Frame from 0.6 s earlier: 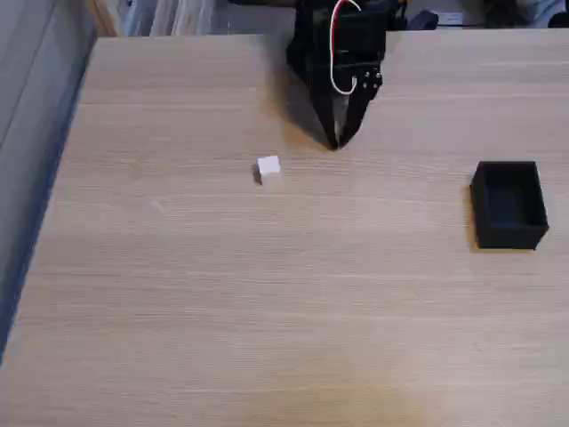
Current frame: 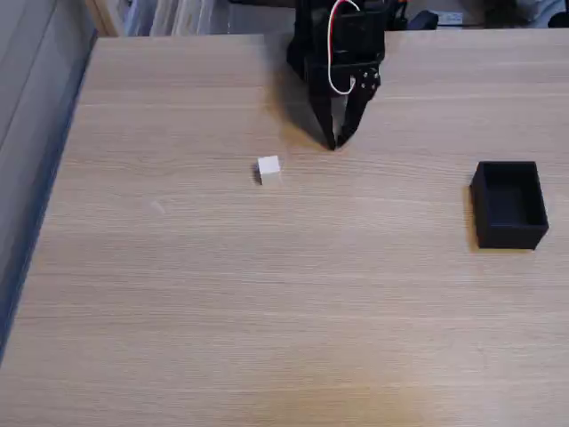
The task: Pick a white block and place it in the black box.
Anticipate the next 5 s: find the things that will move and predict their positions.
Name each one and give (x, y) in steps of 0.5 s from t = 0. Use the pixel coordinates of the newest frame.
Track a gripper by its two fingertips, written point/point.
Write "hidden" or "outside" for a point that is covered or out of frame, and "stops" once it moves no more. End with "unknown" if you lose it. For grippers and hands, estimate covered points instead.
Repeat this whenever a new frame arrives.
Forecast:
white block: (269, 170) (269, 170) (269, 170) (269, 170) (269, 170) (269, 170) (269, 170) (269, 170) (269, 171) (258, 170) (295, 162)
gripper: (336, 147)/(336, 147) (336, 147)/(336, 147) (335, 147)/(335, 147) (333, 148)/(333, 148) (322, 129)/(324, 129) (292, 124)/(313, 126) (267, 146)/(298, 150) (255, 163)/(287, 167) (251, 176)/(283, 180) (251, 180)/(266, 182) (286, 173)/(301, 172)

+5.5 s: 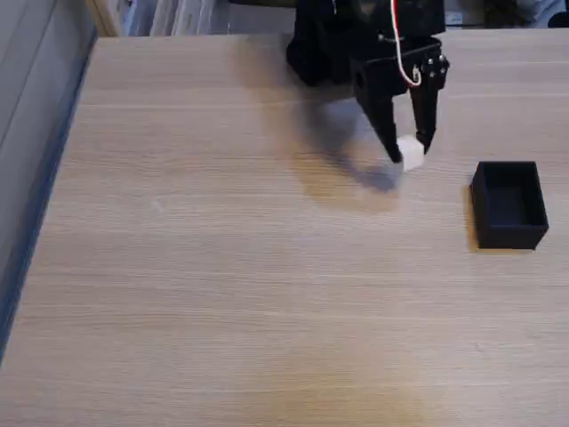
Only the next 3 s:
white block: (410, 152) (493, 142) (502, 169) (512, 196) (518, 213) stops
gripper: (402, 166)/(417, 161) (487, 157)/(501, 149) (525, 170)/(539, 162) (516, 171)/(523, 167) (389, 159)/(389, 159) (330, 142)/(330, 142) (327, 147)/(327, 147)

